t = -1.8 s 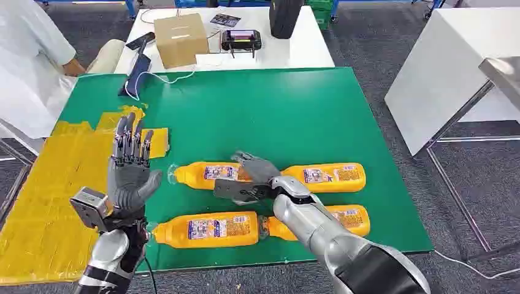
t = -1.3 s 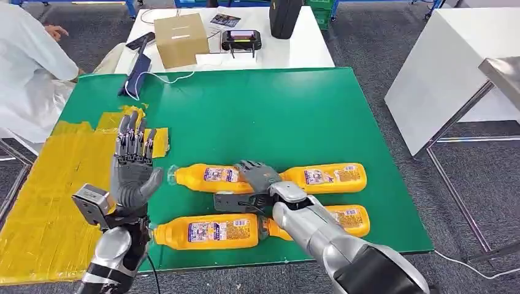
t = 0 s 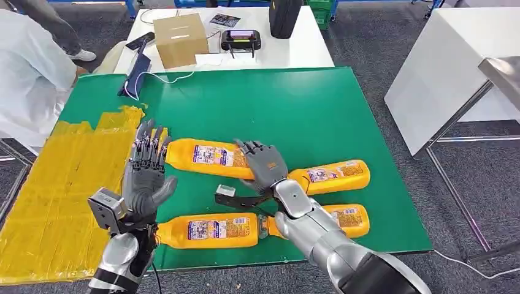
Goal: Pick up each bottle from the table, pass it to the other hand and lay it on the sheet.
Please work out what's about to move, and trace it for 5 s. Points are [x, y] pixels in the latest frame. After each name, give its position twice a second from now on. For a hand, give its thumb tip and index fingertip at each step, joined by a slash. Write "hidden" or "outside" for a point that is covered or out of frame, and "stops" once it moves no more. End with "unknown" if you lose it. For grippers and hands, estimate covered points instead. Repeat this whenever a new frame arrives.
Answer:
orange bottle with clear cap: [206, 158] [229, 144] [239, 138] [194, 166] [178, 176] [171, 180] [172, 182] [159, 169] [142, 153] [130, 153] [121, 163]
left robot hand: [174, 179]/[169, 137] [180, 192]/[174, 143] [185, 202]/[179, 147] [181, 196]/[183, 143] [178, 193]/[185, 147] [174, 192]/[186, 153] [173, 192]/[187, 161] [168, 180]/[179, 149] [162, 165]/[168, 133] [154, 163]/[158, 132] [146, 170]/[149, 142]
right robot hand: [242, 182]/[236, 141] [257, 177]/[263, 136] [263, 179]/[277, 136] [231, 202]/[239, 151] [216, 211]/[222, 159] [208, 216]/[215, 163] [209, 219]/[223, 165] [245, 212]/[274, 155] [290, 203]/[337, 142] [306, 198]/[359, 138] [302, 195]/[354, 139]

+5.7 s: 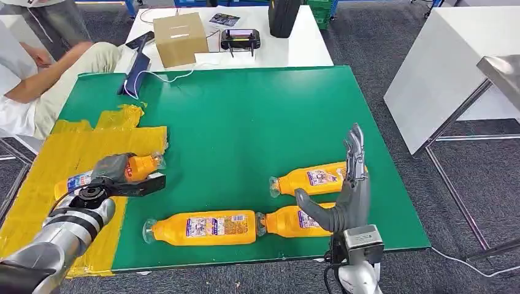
orange bottle with clear cap: [322, 179] [322, 179] [322, 179] [322, 179] [322, 179] [321, 179] [321, 178] [323, 173] [314, 136] [323, 121] [221, 159]
left robot hand: [134, 180]/[135, 155] [140, 180]/[132, 146] [161, 173]/[156, 132] [169, 161]/[151, 123] [167, 166]/[154, 129] [178, 173]/[158, 130] [193, 179]/[161, 129] [198, 188]/[167, 136] [201, 200]/[169, 145] [204, 206]/[176, 155] [206, 203]/[179, 150]
right robot hand: [297, 191]/[346, 142] [289, 192]/[336, 136] [284, 192]/[313, 136] [288, 188]/[303, 138] [309, 188]/[317, 152] [322, 189]/[323, 155] [333, 191]/[328, 156] [335, 190]/[333, 160] [327, 164]/[339, 126] [326, 152]/[352, 113] [239, 188]/[244, 139]
person's right hand: [84, 45]/[93, 44] [26, 8]/[35, 10] [45, 23]/[58, 30] [47, 26]/[59, 34] [49, 29]/[60, 37] [50, 31]/[61, 38] [50, 32]/[62, 39] [51, 33]/[63, 40] [54, 27]/[63, 33] [54, 30]/[63, 35] [51, 31]/[58, 36]
person's left hand: [45, 54]/[50, 63] [47, 48]/[54, 58] [53, 30]/[61, 37] [51, 29]/[60, 37] [48, 26]/[60, 35] [48, 26]/[61, 34] [49, 27]/[62, 35] [50, 28]/[63, 36] [49, 28]/[60, 34] [49, 29]/[60, 36] [47, 30]/[58, 38]

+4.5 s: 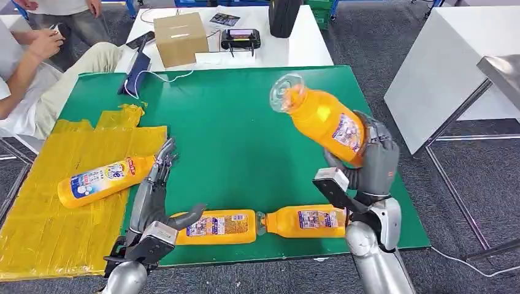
orange bottle with clear cap: [323, 121] [221, 159] [183, 177] [180, 179] [181, 183] [182, 187] [180, 184] [173, 172] [149, 140] [126, 125] [120, 131]
left robot hand: [204, 206]/[176, 155] [206, 203]/[179, 150] [207, 206]/[188, 148] [210, 209]/[194, 151] [205, 209]/[197, 159] [200, 210]/[199, 167] [193, 207]/[197, 165] [183, 200]/[187, 151] [170, 164]/[175, 120] [155, 145]/[160, 106] [146, 148]/[151, 112]
right robot hand: [326, 152]/[352, 113] [239, 188]/[244, 139] [208, 206]/[210, 153] [203, 209]/[203, 160] [202, 212]/[203, 164] [202, 216]/[203, 168] [210, 217]/[221, 163] [232, 214]/[266, 144] [253, 212]/[303, 134] [255, 208]/[310, 127] [247, 206]/[298, 124]
person's right hand: [54, 30]/[63, 35] [51, 31]/[58, 36] [49, 32]/[56, 37] [47, 32]/[54, 37] [46, 32]/[53, 38] [45, 33]/[52, 39] [44, 33]/[51, 39] [45, 33]/[52, 38] [47, 31]/[55, 37] [55, 25]/[65, 31] [55, 26]/[66, 32]
person's left hand: [49, 29]/[60, 36] [47, 30]/[58, 38] [47, 31]/[59, 40] outside outside outside outside outside [45, 32]/[57, 39] [43, 23]/[54, 31] [41, 13]/[54, 22]

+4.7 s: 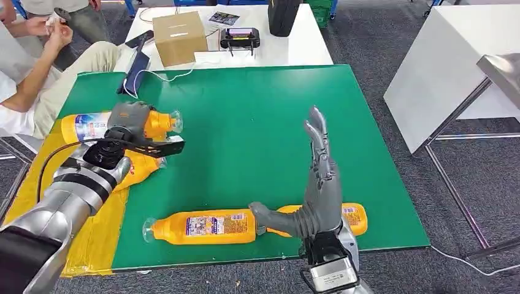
orange bottle with clear cap: [110, 179] [112, 182] [113, 185] [113, 186] [112, 185] [103, 170] [95, 148] [80, 104] [73, 81] [72, 80] [70, 76]
orange bottle with clear cap: [120, 127] [120, 134] [119, 142] [119, 147] [120, 150] [112, 141] [98, 123] [80, 87] [70, 66] [70, 64] [68, 61]
orange bottle with clear cap: [202, 229] [202, 229] [202, 229] [202, 229] [202, 229] [202, 229] [202, 229] [202, 229] [202, 227] [201, 217] [205, 205]
left robot hand: [149, 146]/[154, 108] [145, 149]/[149, 115] [141, 152]/[144, 122] [143, 155]/[147, 126] [148, 157]/[154, 129] [155, 138]/[150, 106] [161, 136]/[136, 96] [160, 152]/[129, 105] [164, 167]/[145, 114] [171, 172]/[158, 117] [172, 173]/[161, 116]
right robot hand: [252, 205]/[305, 123] [244, 206]/[293, 124] [236, 206]/[280, 124] [228, 207]/[265, 126] [220, 209]/[250, 128] [211, 218]/[225, 145] [205, 243]/[193, 185] [215, 254]/[195, 207] [231, 246]/[215, 202] [234, 235]/[225, 196] [237, 226]/[233, 188]
person's right hand: [58, 21]/[70, 28] [53, 29]/[63, 35] [48, 37]/[56, 43] [65, 88]/[62, 106] [97, 151]/[79, 183] [96, 137]/[87, 169] [82, 114]/[87, 141] [70, 93]/[84, 110] [65, 85]/[82, 99] [63, 86]/[79, 99] [62, 83]/[78, 95]
person's left hand: [42, 17]/[52, 26] [40, 11]/[55, 19] [37, 5]/[58, 12] [54, 22]/[70, 29] [78, 50]/[83, 56] [76, 53]/[81, 58] [72, 53]/[77, 61] outside outside outside outside

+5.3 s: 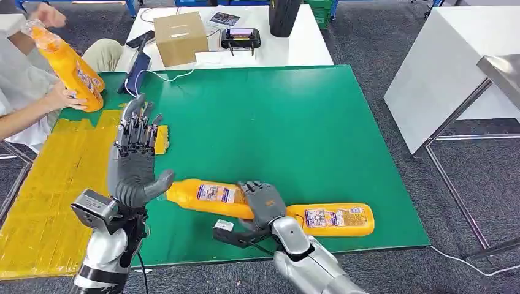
orange bottle with clear cap: [66, 58] [73, 50] [74, 54] [74, 54] [74, 54] [74, 54] [74, 54] [85, 23] [126, 17] [136, 19] [137, 19]
orange bottle with clear cap: [208, 197] [256, 141] [280, 128] [243, 149] [206, 169] [200, 174] [201, 176] [177, 146] [130, 141] [114, 164] [113, 176]
left robot hand: [172, 173]/[161, 116] [205, 189]/[189, 131] [227, 204]/[218, 147] [220, 196]/[215, 146] [213, 189]/[212, 145] [213, 188]/[214, 151] [215, 188]/[218, 159] [192, 165]/[191, 121] [158, 155]/[160, 118] [141, 173]/[143, 142] [141, 179]/[134, 148]
right robot hand: [240, 221]/[238, 183] [271, 179]/[290, 146] [279, 175]/[307, 141] [253, 191]/[273, 152] [228, 206]/[239, 163] [222, 210]/[232, 165] [221, 210]/[232, 164] [258, 191]/[297, 140] [267, 184]/[318, 128] [257, 187]/[304, 127] [261, 197]/[295, 137]
person's right hand: [62, 81]/[77, 93] [58, 76]/[74, 87] [65, 88]/[80, 93] [56, 77]/[70, 86] [47, 67]/[60, 80] [49, 67]/[61, 78] [55, 69]/[65, 77] [92, 37]/[102, 43] [125, 29]/[138, 34] [92, 22]/[105, 30] [41, 32]/[51, 47]
person's left hand: [47, 8]/[64, 19] outside outside outside [44, 39]/[51, 47] [44, 40]/[52, 50] [45, 41]/[52, 53] stops

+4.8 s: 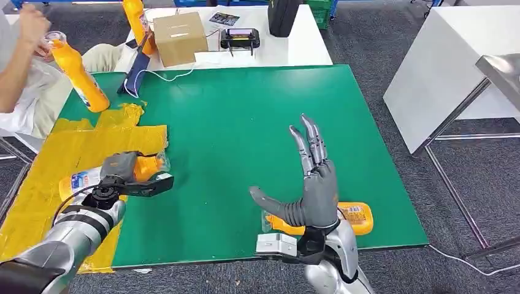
orange bottle with clear cap: [114, 176] [112, 175] [111, 173] [91, 160] [52, 96] [47, 83] stops
orange bottle with clear cap: [320, 220] [320, 220] [320, 220] [323, 217] [324, 208] [324, 202] [313, 191] [302, 169] [291, 145] [248, 159] [193, 183]
left robot hand: [140, 183]/[143, 154] [142, 172]/[121, 139] [144, 162]/[100, 123] [146, 158]/[90, 116] [164, 164]/[107, 120] [169, 166]/[111, 121] [178, 174]/[128, 131] [193, 191]/[159, 144] [208, 211]/[192, 158] [210, 207]/[196, 153] [212, 202]/[200, 149]
right robot hand: [252, 189]/[291, 127] [275, 209]/[301, 151] [298, 228]/[311, 176] [315, 236]/[322, 188] [332, 229]/[338, 192] [335, 224]/[342, 190] [328, 220]/[337, 183] [311, 203]/[326, 164] [292, 182]/[314, 141] [258, 191]/[273, 149] [214, 213]/[218, 170]
person's right hand: [34, 8]/[47, 20] [51, 69]/[56, 88] [68, 130]/[65, 156] [75, 136]/[68, 169] [50, 103]/[64, 117] outside outside outside outside outside outside

